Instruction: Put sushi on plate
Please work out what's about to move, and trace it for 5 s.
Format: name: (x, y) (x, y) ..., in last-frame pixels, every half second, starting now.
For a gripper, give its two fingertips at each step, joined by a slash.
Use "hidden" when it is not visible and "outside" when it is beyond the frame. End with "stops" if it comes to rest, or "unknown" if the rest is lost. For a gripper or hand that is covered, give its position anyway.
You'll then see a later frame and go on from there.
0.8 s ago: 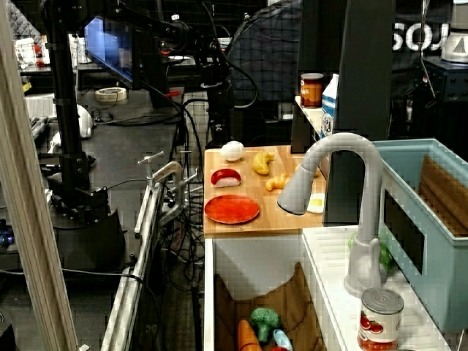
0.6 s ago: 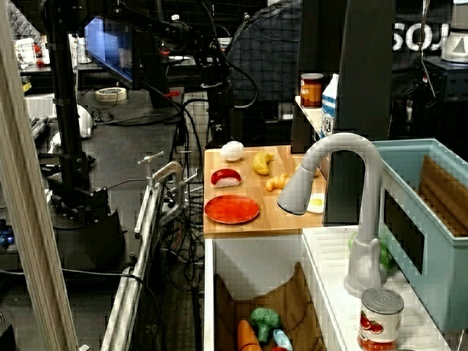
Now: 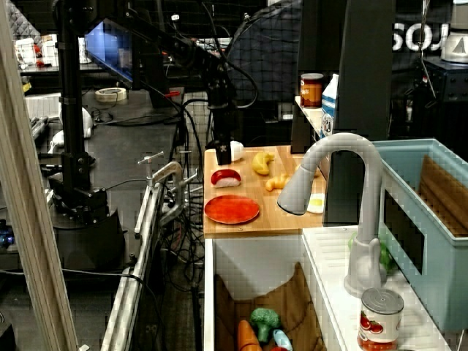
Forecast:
red and white toy sushi: (226, 178) (226, 177) (225, 175) (223, 174) (227, 153) (204, 131) (181, 159) (192, 173) (209, 180) (226, 193) (232, 197)
black robot gripper: (224, 165)/(222, 154) (229, 177)/(226, 165) (233, 183)/(230, 171) (231, 182)/(230, 173) (236, 160)/(234, 151) (212, 137)/(210, 130) (189, 164)/(187, 156) (203, 178)/(200, 170) (221, 186)/(218, 177) (233, 189)/(226, 180) (235, 189)/(226, 181)

